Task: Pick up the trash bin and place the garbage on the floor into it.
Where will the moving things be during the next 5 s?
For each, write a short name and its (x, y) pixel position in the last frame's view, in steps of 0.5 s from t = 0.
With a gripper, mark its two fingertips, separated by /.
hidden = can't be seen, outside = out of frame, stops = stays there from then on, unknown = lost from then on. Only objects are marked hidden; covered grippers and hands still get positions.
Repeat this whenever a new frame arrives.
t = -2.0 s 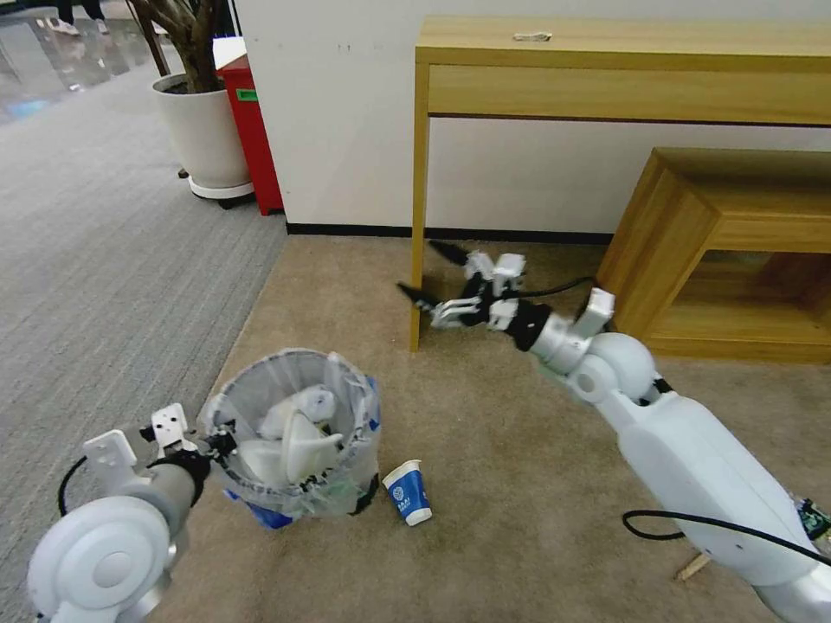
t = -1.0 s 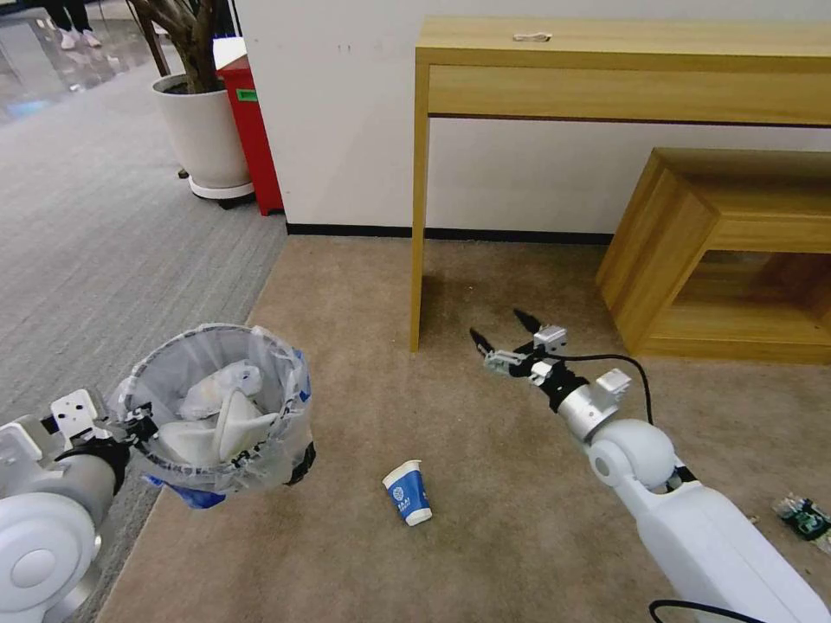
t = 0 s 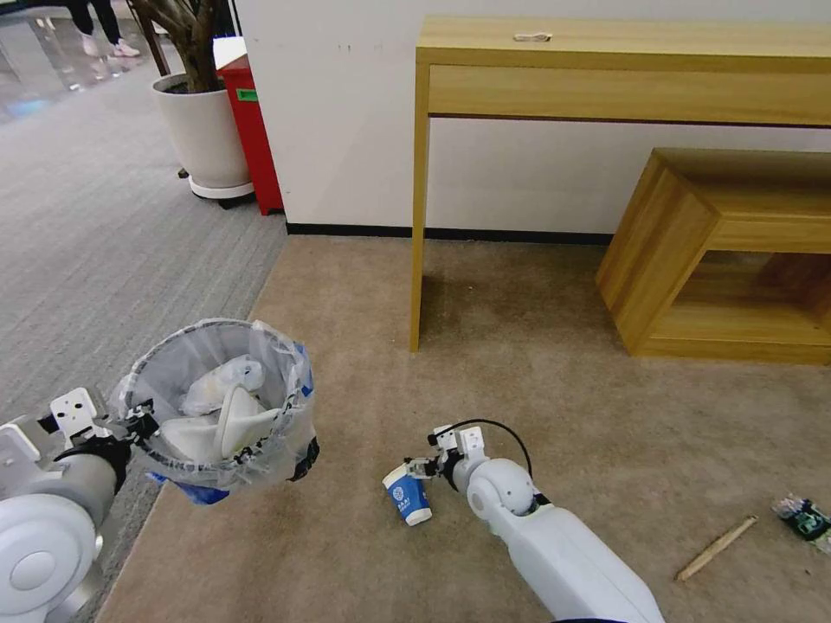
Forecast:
trash bin with plastic liner: (222, 409) (223, 410) (225, 411) (228, 411) (231, 412) (239, 415) (267, 426) (310, 441) (345, 452) stops
blue and white paper cup: (409, 493) (409, 493) (409, 494) (409, 496) (416, 491) (427, 455) (442, 354) (404, 306) (359, 317) (310, 347) (305, 360)
robot's left gripper: (150, 405)/(151, 405) (151, 406)/(151, 406) (154, 407)/(155, 407) (159, 407)/(159, 407) (161, 407)/(161, 407) (167, 408)/(167, 408) (194, 414)/(194, 414) (251, 429)/(252, 429) (286, 435)/(287, 435) stops
robot's right gripper: (448, 446)/(408, 457) (437, 466)/(398, 479) (440, 478)/(402, 491) (433, 482)/(400, 495) (423, 480)/(411, 485) (421, 462)/(420, 462) (450, 352)/(450, 352) (405, 283)/(405, 283) (354, 299)/(354, 299) (305, 340)/(305, 340) (306, 347)/(306, 347)

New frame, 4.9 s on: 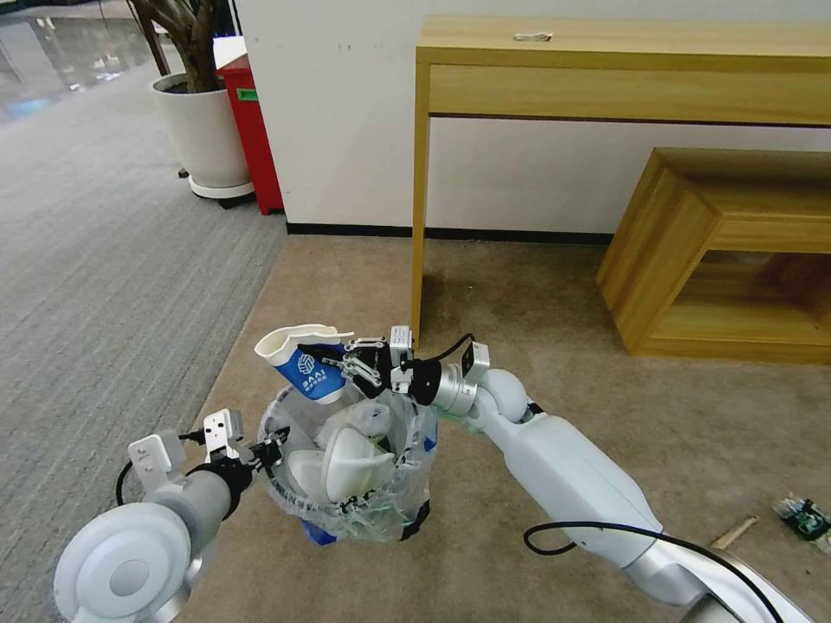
trash bin with plastic liner: (349, 453) (350, 455) (350, 454) (349, 452) (346, 449) (345, 448) (341, 444) (310, 444) (281, 433) (252, 423) (248, 424)
blue and white paper cup: (305, 361) (303, 355) (305, 358) (309, 366) (314, 374) (322, 391) (313, 427) (283, 428) (259, 423) (235, 418) (231, 421)
robot's left gripper: (288, 433)/(288, 433) (290, 434)/(290, 433) (288, 433)/(289, 433) (287, 431)/(287, 431) (284, 430)/(285, 429) (284, 429)/(284, 428) (281, 427)/(281, 426) (250, 429)/(250, 428) (216, 422)/(217, 421) (185, 412)/(186, 412) (179, 414)/(179, 414)
robot's right gripper: (304, 348)/(304, 348) (312, 337)/(308, 348) (321, 324)/(306, 367) (328, 327)/(310, 382) (341, 332)/(324, 385) (360, 337)/(342, 387) (369, 334)/(353, 388) (460, 243)/(419, 275) (624, 260)/(565, 275) (793, 298)/(706, 297) outside/(796, 288)

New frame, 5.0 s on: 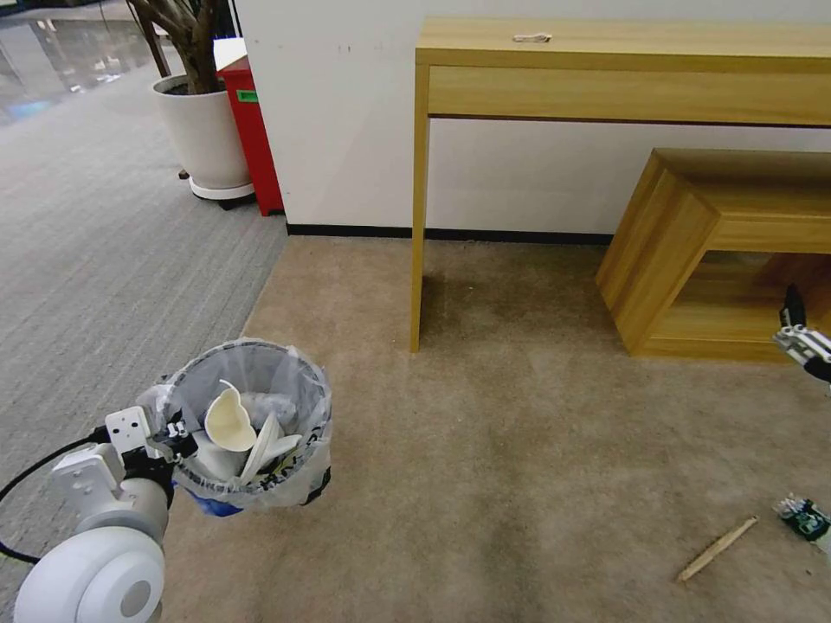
trash bin with plastic liner: (248, 424) (253, 425) (256, 423) (258, 421) (259, 419) (260, 419) (260, 418) (257, 417) (238, 413) (216, 419) (216, 416)
blue and white paper cup: (231, 421) (237, 421) (240, 417) (242, 417) (244, 416) (243, 415) (243, 414) (241, 413) (223, 409) (200, 414) (200, 411)
light blue face mask: hidden hidden hidden (749, 593) (673, 529) (592, 472) (525, 443) (501, 436) (501, 436) (501, 440) (511, 490)
robot's left gripper: (179, 414)/(179, 414) (186, 413)/(187, 413) (188, 410)/(188, 410) (191, 409)/(191, 409) (193, 408)/(194, 408) (193, 407)/(193, 407) (193, 405)/(193, 405) (191, 405)/(192, 404) (173, 402)/(174, 402) (137, 416)/(138, 416) (144, 412)/(145, 412)
robot's right gripper: outside/(796, 288) outside/(797, 295) outside/(783, 296) outside/(759, 302) outside/(756, 302) outside/(759, 299) outside/(756, 299) outside/(750, 300) outside/(740, 301) outside/(736, 300) (825, 306)/(731, 300)

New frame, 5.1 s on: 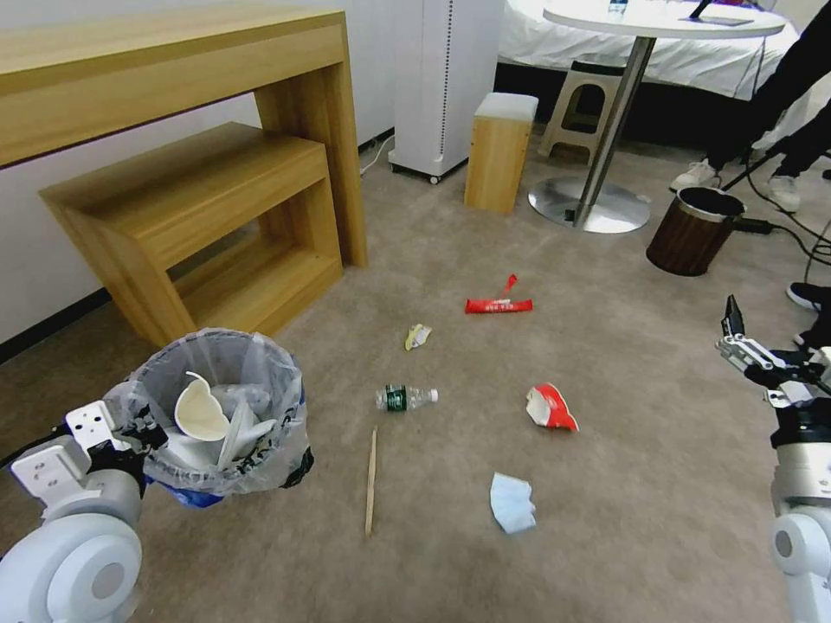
light blue face mask: (513, 502) (515, 515) (517, 524) (517, 524) (517, 524) (517, 524) (517, 524) (517, 524) (516, 524) (516, 524) (522, 516)
robot's right gripper: (826, 306)/(732, 300) (783, 328)/(696, 323) (601, 436)/(546, 438) (531, 497)/(484, 495) (532, 514)/(485, 510) (548, 523)/(500, 518) (532, 531)/(486, 529) (545, 532)/(498, 532) (549, 532)/(502, 533) (532, 539)/(499, 541) (524, 533)/(513, 533)

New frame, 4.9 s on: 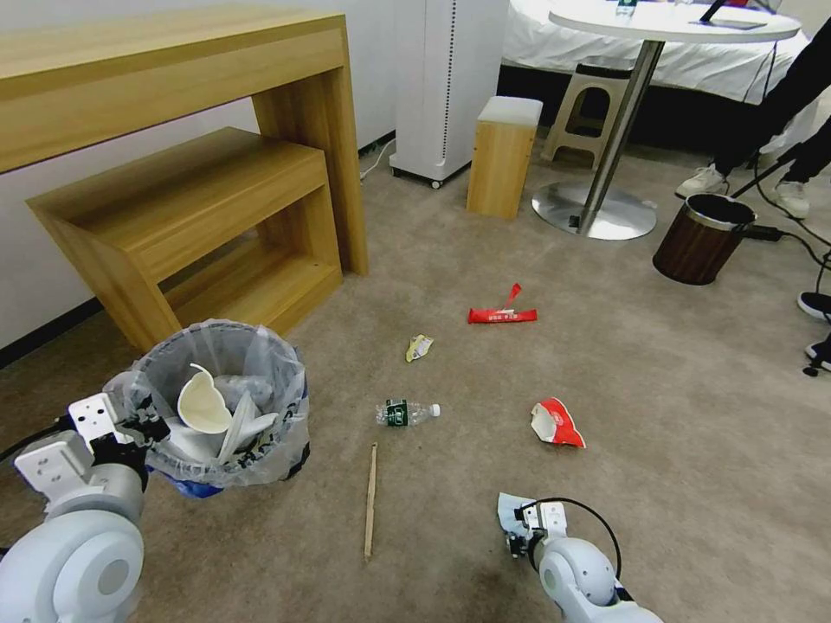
trash bin with plastic liner: (217, 406) (217, 408) (246, 421) (292, 443) (326, 457) (356, 468) (365, 472) (365, 470) (362, 467) (355, 458) (351, 455)
blue and white paper cup: (204, 404) (203, 404) (230, 416) (273, 436) (306, 445) (334, 452) (342, 455) (342, 455) (339, 450) (334, 441) (330, 438)
light blue face mask: (519, 520) (531, 498) (539, 380) (489, 326) (431, 349) (374, 388) (355, 394) (369, 412) (383, 429) stops
robot's left gripper: (149, 400)/(149, 400) (148, 401)/(148, 401) (172, 407)/(172, 407) (228, 428)/(228, 428) (289, 440)/(289, 440) (297, 438)/(297, 437) (299, 436)/(300, 436) (301, 437)/(302, 437) (298, 433)/(299, 433) (291, 425)/(291, 425) (291, 424)/(292, 424)
robot's right gripper: (527, 535)/(511, 536) (519, 511)/(519, 511) (530, 398)/(530, 398) (469, 333)/(469, 333) (394, 382)/(394, 382) (361, 421)/(361, 421) (346, 427)/(348, 439) (355, 396)/(358, 446) (381, 399)/(391, 468) (408, 386)/(414, 457) (425, 365)/(423, 434)

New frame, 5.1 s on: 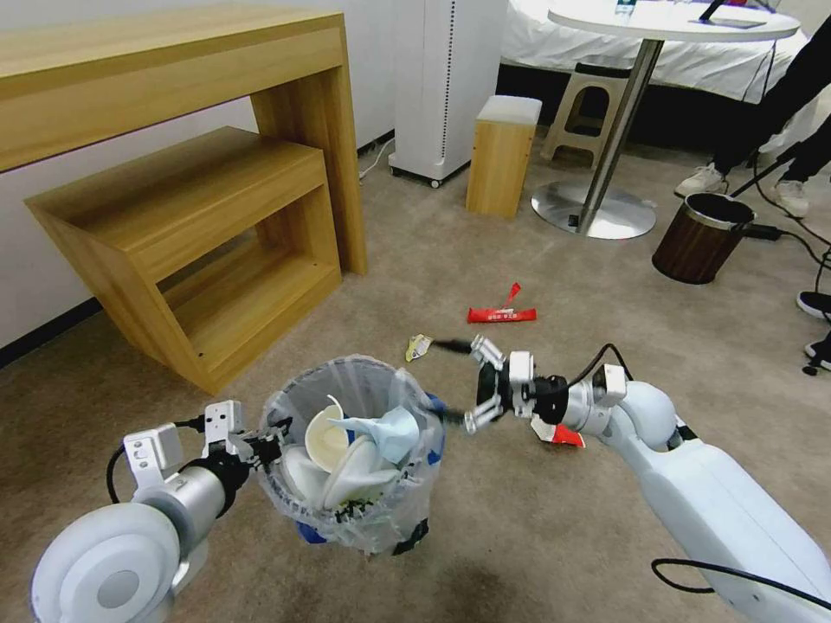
trash bin with plastic liner: (351, 454) (284, 439) (218, 423) (222, 422) (223, 421) (225, 417) (229, 415) (229, 414) (231, 411) stops
blue and white paper cup: (330, 437) (265, 426) (200, 414) (203, 413) (204, 413) (207, 410) (209, 407) (209, 406) (211, 405) stops
light blue face mask: (386, 432) (321, 413) (257, 395) (261, 392) (264, 392) (267, 389) (271, 388) stops
robot's left gripper: (290, 423)/(291, 423) (202, 419)/(203, 419) (148, 414)/(148, 413) (151, 414)/(152, 414) (151, 413)/(152, 413) (155, 409)/(156, 409) (157, 408)/(157, 407) (156, 406)/(157, 406) (158, 404)/(159, 404) (167, 402)/(167, 402) (168, 402)/(168, 402)
robot's right gripper: (432, 349)/(424, 414) (540, 287)/(490, 304) (593, 314)/(538, 321) (586, 322)/(531, 330) (524, 375)/(476, 386) (454, 470)/(407, 477) (404, 503)/(357, 510) (406, 522)/(359, 529) (392, 520)/(346, 529) (396, 523)/(358, 530) (386, 523)/(360, 528)

